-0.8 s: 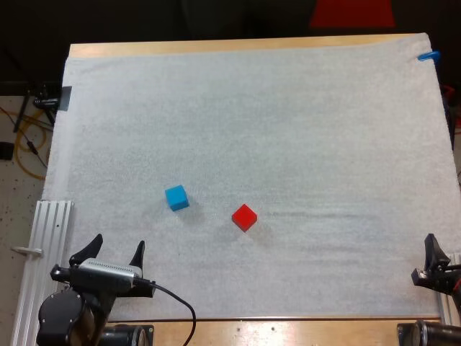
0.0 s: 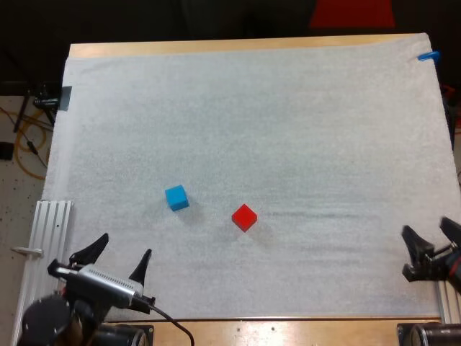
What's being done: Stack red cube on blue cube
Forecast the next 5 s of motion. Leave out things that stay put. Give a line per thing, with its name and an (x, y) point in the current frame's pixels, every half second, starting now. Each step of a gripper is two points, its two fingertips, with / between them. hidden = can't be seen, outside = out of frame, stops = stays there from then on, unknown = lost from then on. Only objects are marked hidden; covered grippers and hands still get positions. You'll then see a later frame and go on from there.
red cube: (244, 218) (244, 218) (244, 218) hidden hidden hidden hidden hidden (172, 186) (173, 190) (174, 192)
robot's left gripper: (108, 241)/(146, 252) (128, 245)/(163, 266) (128, 247)/(162, 268) (128, 247)/(162, 268) (128, 247)/(162, 268) (128, 247)/(162, 268) (127, 259)/(160, 279) stops
robot's right gripper: (406, 235)/(442, 218) (340, 223)/(361, 190) (267, 211)/(282, 182) (239, 229)/(251, 203) (239, 228)/(251, 204) (230, 209)/(239, 193) (190, 177)/(199, 158) (168, 184)/(175, 166) (167, 194)/(174, 177) (168, 198)/(175, 182) (168, 200)/(176, 181)

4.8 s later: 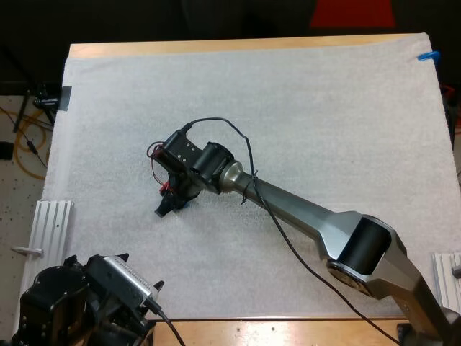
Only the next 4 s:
robot's left gripper: (126, 260)/(160, 280) (127, 256)/(160, 277) (123, 227)/(160, 247) (117, 156)/(157, 167) (84, 138)/(127, 143) (72, 166)/(117, 172) (82, 240)/(125, 248) (104, 244)/(142, 252) (112, 243)/(149, 250)
robot's right gripper: (167, 199)/(175, 181) (165, 194)/(174, 175) (163, 165)/(172, 143) (281, 45)/(301, 29) (428, 35)/(453, 27) (449, 147)/outside (446, 230)/outside (431, 233)/(460, 226) (423, 241)/(451, 234)

